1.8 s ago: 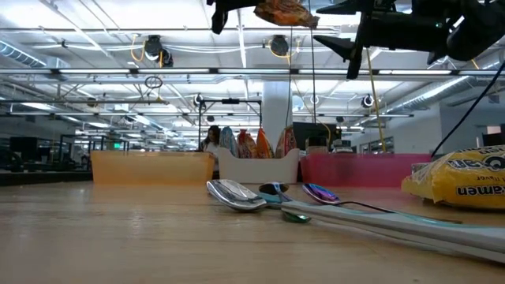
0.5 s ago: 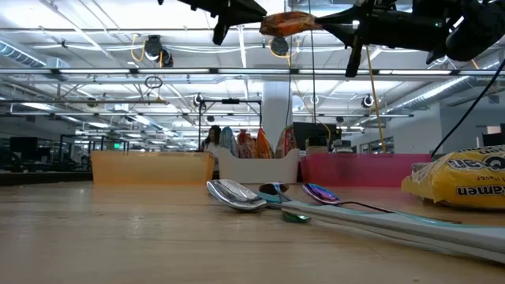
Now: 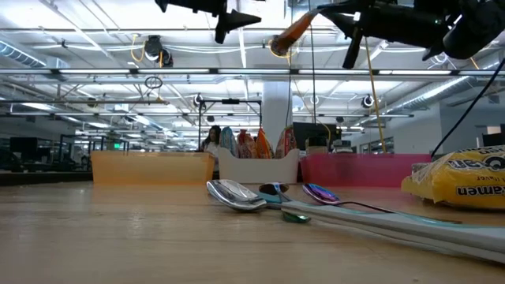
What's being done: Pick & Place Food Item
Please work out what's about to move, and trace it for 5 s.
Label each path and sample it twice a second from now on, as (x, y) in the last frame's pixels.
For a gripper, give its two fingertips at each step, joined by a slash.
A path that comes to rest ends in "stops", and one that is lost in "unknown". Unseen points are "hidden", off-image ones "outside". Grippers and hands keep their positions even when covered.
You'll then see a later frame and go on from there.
orange taco seasoning packet: (294, 33) (308, 55) (322, 77) (340, 105) (346, 117) (345, 129) (352, 131) (352, 135) (352, 148) (349, 155) (347, 155)
robot's left gripper: (261, 19)/outside (253, 15)/outside (253, 14)/outside (256, 9)/outside (255, 15)/outside (258, 10)/outside (257, 12)/outside (257, 13)/outside (257, 13)/outside (257, 13)/outside (260, 8)/outside
robot's right gripper: (317, 9)/(317, 9) (307, 38)/(307, 38) (327, 46)/(327, 46) (334, 80)/(334, 80) (344, 95)/(344, 95) (345, 109)/(345, 109) (347, 110)/(347, 110) (347, 114)/(347, 114) (349, 129)/(349, 129) (346, 131)/(346, 131) (344, 138)/(345, 138)

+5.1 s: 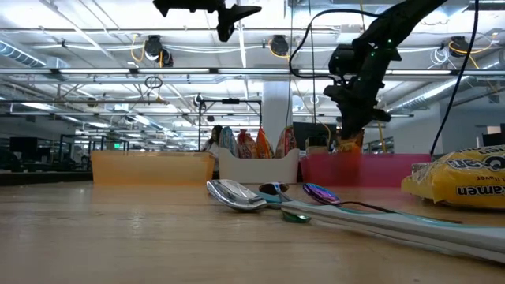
robot's left gripper: (260, 8)/outside (260, 8)/outside (260, 7)/outside (260, 7)/outside (260, 7)/outside (260, 7)/outside (260, 7)/outside outside outside outside (228, 10)/outside
robot's right gripper: (343, 138)/(345, 138) (333, 130)/(344, 136) (340, 84)/(351, 93) (334, 20)/(340, 36) outside/(317, 9) outside outside outside outside outside outside/(324, 10)

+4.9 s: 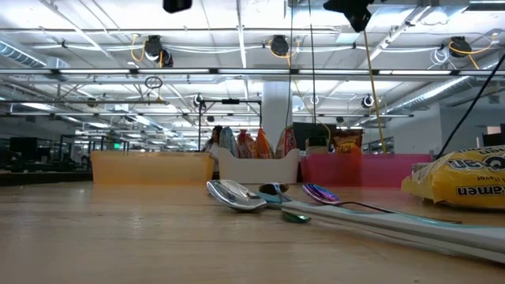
teal spoon: (270, 202) (270, 202) (270, 202) (270, 202) (270, 202) (270, 202) (269, 202) (266, 202) (242, 199) hidden hidden
silver spoon with white and teal handle: (363, 220) (363, 220) (363, 220) (363, 220) (363, 220) (363, 220) (362, 220) (359, 219) (340, 221) (329, 223) (329, 223)
robot's left gripper: outside (202, 72)/(213, 42) (204, 83)/(224, 55) (210, 97)/(244, 80) (213, 158)/(254, 144) (216, 184)/(254, 173) (202, 189)/(240, 182) (207, 197)/(241, 191) (222, 195)/(228, 194) (239, 149)/(244, 147) (287, 20)/(289, 15)
robot's right gripper: outside/(326, 5) outside/(334, 11) (355, 0)/(347, 22) (349, 12)/(345, 28) (350, 30)/(347, 45) (350, 35)/(346, 50) (350, 35)/(346, 49) (351, 35)/(348, 50) (354, 36)/(350, 51) (359, 29)/(355, 44) outside/(341, 10)

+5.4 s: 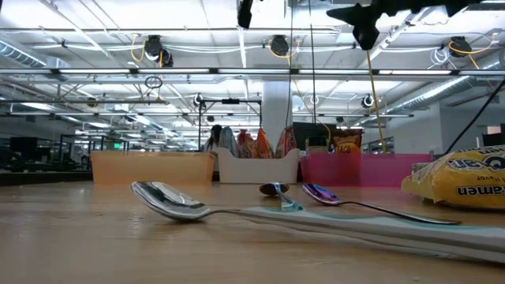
teal spoon: hidden hidden hidden (313, 3) (313, 4) (317, 5) (324, 4) (347, 3) (343, 25) (336, 32) (329, 35)
robot's left gripper: outside outside outside outside outside outside (302, 1)/outside outside outside (300, 13)/outside (297, 25)/outside
robot's right gripper: outside/(329, 13) outside/(326, 8) outside/(324, 4) outside/(323, 13) (324, 9)/(324, 10) (324, 10)/(324, 10) (330, 6)/(330, 7) (347, 8)/(347, 8) (370, 30)/(370, 29) (365, 38)/(365, 38) (361, 34)/(361, 34)

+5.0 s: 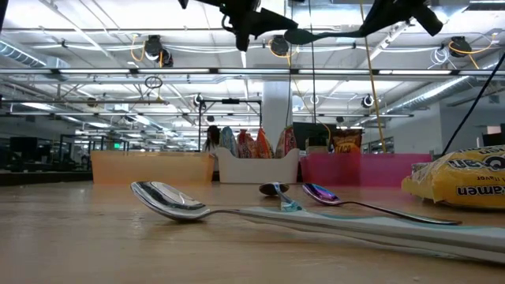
teal spoon: (329, 35) (325, 29) (325, 26) (325, 27) (325, 27) (325, 27) (324, 26) (313, 39) (286, 56) (215, 72) (179, 111)
robot's left gripper: (297, 25)/outside (296, 27)/(304, 0) (290, 41)/(300, 15) (292, 35)/(298, 19) (293, 32)/(297, 23) (294, 30)/(295, 28) (293, 32)/(293, 31) (285, 46)/(286, 45) (257, 56)/(258, 55) (184, 65)/(185, 64) (145, 97)/(146, 97)
robot's right gripper: (361, 34)/(361, 34) (359, 35)/(359, 35) (359, 27)/(358, 27) (360, 28)/(359, 28) (360, 28)/(359, 28) (360, 28)/(359, 27) (361, 28)/(356, 22) (365, 26)/(359, 18) (374, 21)/(371, 16) (374, 18)/(373, 17) (366, 26)/(367, 25)

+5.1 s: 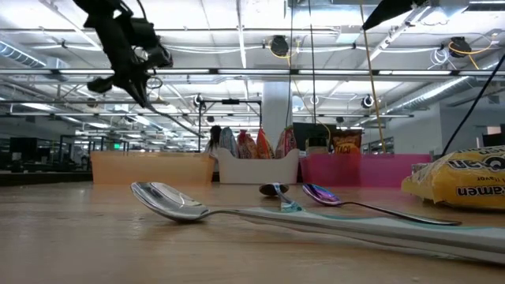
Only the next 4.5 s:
teal spoon: (172, 119) (168, 147) (163, 161) (166, 166) hidden hidden hidden hidden hidden hidden
robot's left gripper: (145, 105)/(146, 105) (146, 136)/(147, 136) (141, 153)/(141, 153) (142, 157)/(143, 157) (133, 160)/(142, 157) (150, 147)/(164, 138) (191, 57)/(197, 43) outside outside outside
robot's right gripper: (364, 28)/(365, 28) (351, 40)/(354, 40) (350, 40)/(353, 41) (350, 40)/(354, 41) (350, 40)/(354, 42) (350, 40)/(354, 42) (351, 41)/(354, 41) (351, 41)/(354, 41) (351, 36)/(352, 42) (348, 31)/(345, 45)

